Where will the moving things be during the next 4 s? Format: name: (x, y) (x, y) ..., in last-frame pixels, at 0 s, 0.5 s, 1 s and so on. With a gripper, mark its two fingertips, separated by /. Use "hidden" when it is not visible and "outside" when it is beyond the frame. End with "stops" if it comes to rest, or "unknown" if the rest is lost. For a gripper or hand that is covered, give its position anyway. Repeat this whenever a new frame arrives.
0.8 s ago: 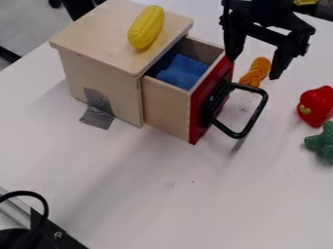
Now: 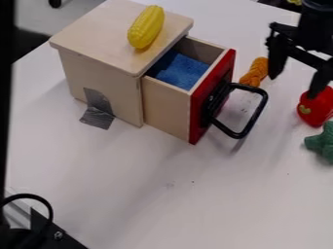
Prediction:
red toy bell pepper: (317, 106) (317, 106) (317, 106) (311, 101) (301, 92) (291, 83) (244, 103) (178, 141) (155, 171)
black robot gripper: (273, 78)/(311, 97) (279, 95)/(308, 111) (286, 111)/(306, 124) (281, 117)/(296, 128) (268, 116)/(282, 126) (255, 115)/(267, 123) (205, 147)/(216, 154) (145, 189)/(155, 196) (126, 214)/(136, 220)

